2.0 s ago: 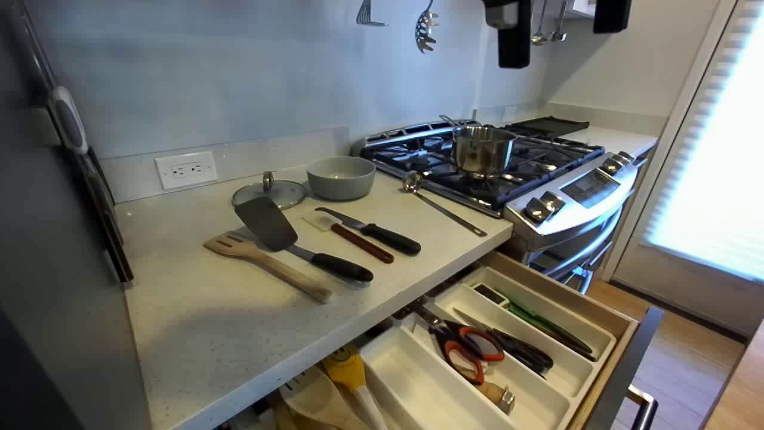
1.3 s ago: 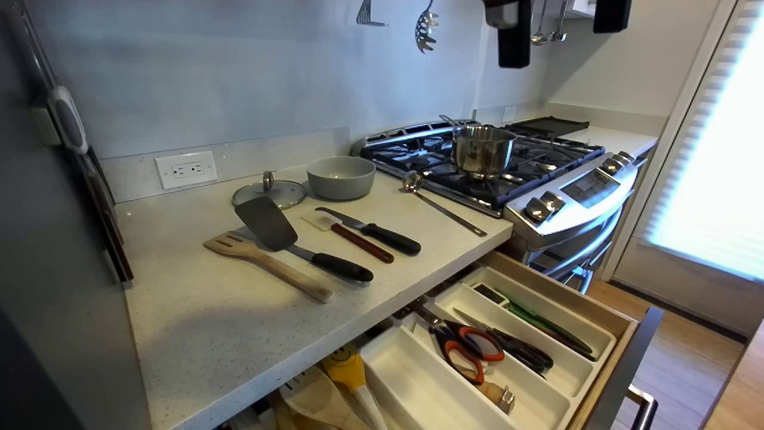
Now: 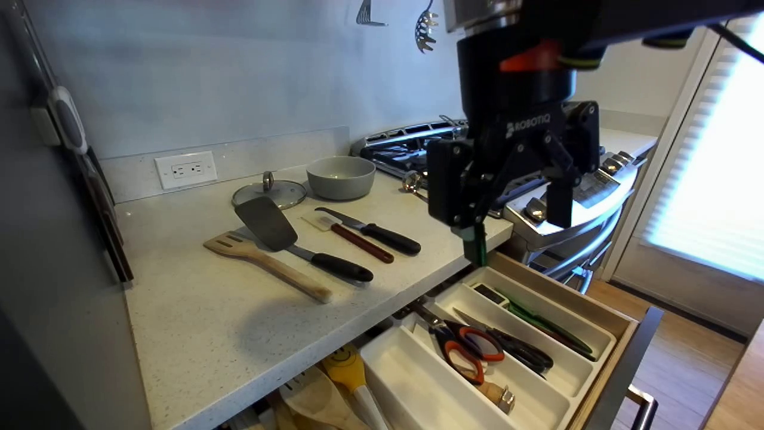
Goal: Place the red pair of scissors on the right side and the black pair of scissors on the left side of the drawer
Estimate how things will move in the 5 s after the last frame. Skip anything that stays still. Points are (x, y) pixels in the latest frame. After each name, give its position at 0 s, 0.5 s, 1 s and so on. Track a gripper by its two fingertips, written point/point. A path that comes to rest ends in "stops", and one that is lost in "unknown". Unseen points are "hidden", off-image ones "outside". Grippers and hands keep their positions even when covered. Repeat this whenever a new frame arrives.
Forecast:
gripper: (554, 225)/(480, 259) (512, 282)/(443, 315) (506, 326)/(439, 359) (508, 355)/(442, 392) (486, 340)/(424, 374) (472, 359)/(417, 400) (470, 359)/(416, 400) (472, 354)/(421, 394) (490, 357)/(448, 401) (500, 346)/(466, 387) (500, 346)/(465, 384)

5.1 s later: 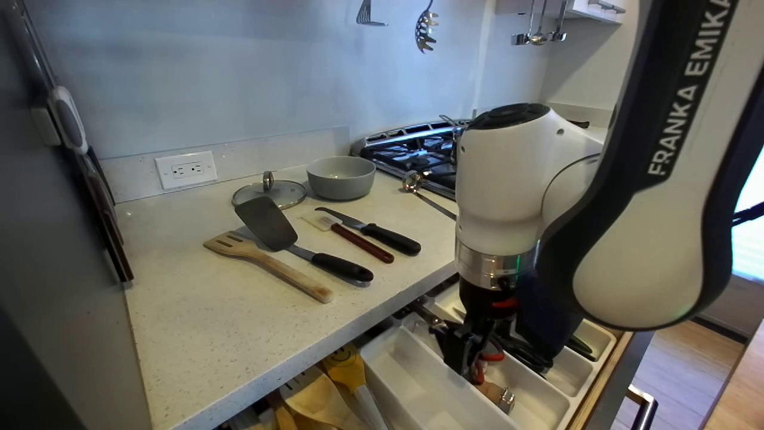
red-handled scissors: (461, 343) (461, 343) (461, 343) (461, 343) (461, 343) (461, 343) (461, 345) (466, 347) (470, 347) (479, 349) (492, 349)
gripper: (499, 337)/(467, 376) (487, 307)/(460, 343) (478, 302)/(452, 337) (467, 304)/(442, 335) (450, 310)/(435, 327) (443, 311)/(423, 333) (440, 322)/(427, 336) (439, 327)/(431, 335) (439, 327)/(431, 335) (447, 331)/(439, 339) (457, 333)/(449, 341)

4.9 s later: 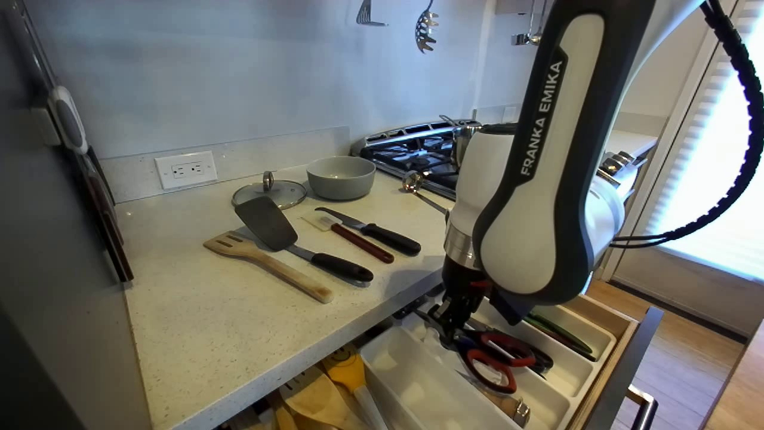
red-handled scissors: (487, 351) (508, 342) (529, 334) (545, 320) (555, 314) (563, 310) (560, 315) (552, 322) stops
gripper: (454, 334)/(446, 342) (479, 327)/(471, 335) (500, 319)/(493, 327) (513, 301)/(507, 309) (522, 295)/(516, 302) (530, 294)/(524, 301) (529, 297)/(523, 303) (520, 297)/(509, 310) (516, 294)/(495, 317) (503, 316)/(481, 337) (505, 328)/(478, 346)

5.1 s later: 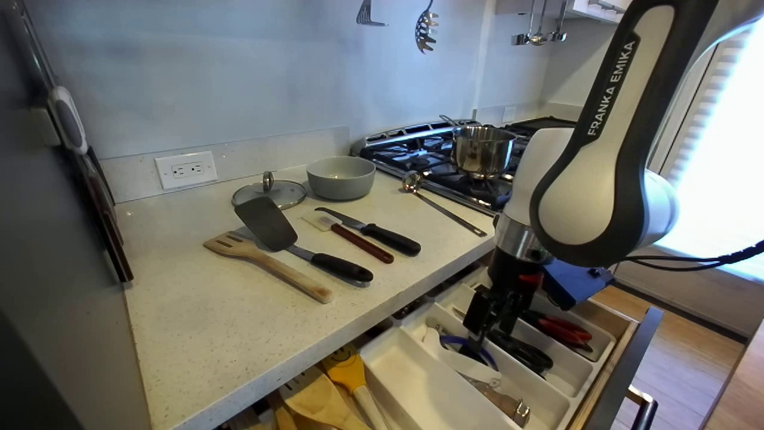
black scissors: (512, 345) (512, 345) (512, 345) (512, 345) (511, 344) (503, 340) (496, 336) (494, 335) (493, 335) (489, 331) (488, 330)
gripper: (503, 331)/(474, 349) (511, 343)/(479, 359) (515, 350)/(482, 364) (522, 352)/(489, 367) (515, 361)/(481, 376) (505, 361)/(484, 369) (498, 353)/(488, 357) (494, 348)/(490, 350) (496, 347)/(490, 350) (487, 349)/(483, 352) (486, 351)/(484, 353)

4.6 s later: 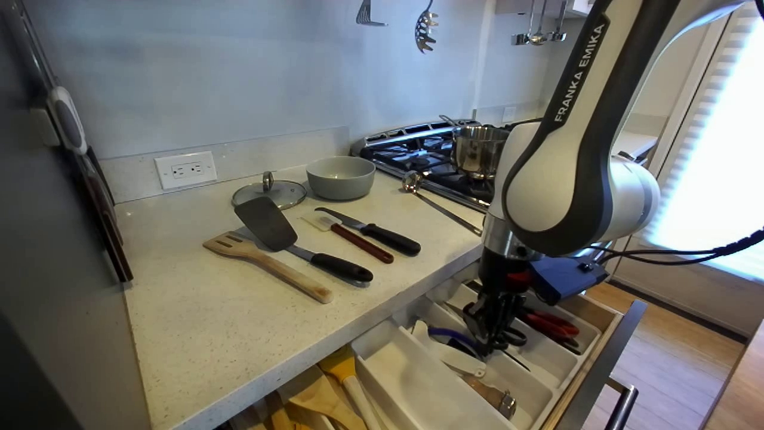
black scissors: (488, 330) (488, 330) (479, 335) (469, 340) (460, 347) (454, 358) (449, 369) (442, 380) (434, 390) (425, 400) (420, 406)
gripper: (486, 350)/(483, 352) (487, 352)/(484, 354) (486, 355)/(483, 357) (471, 362)/(467, 365) (457, 383)/(454, 387) (445, 400)/(442, 405) (450, 404)/(447, 409) (446, 417)/(443, 421) (441, 420)/(435, 429) (447, 399)/outside (463, 364)/(433, 406)

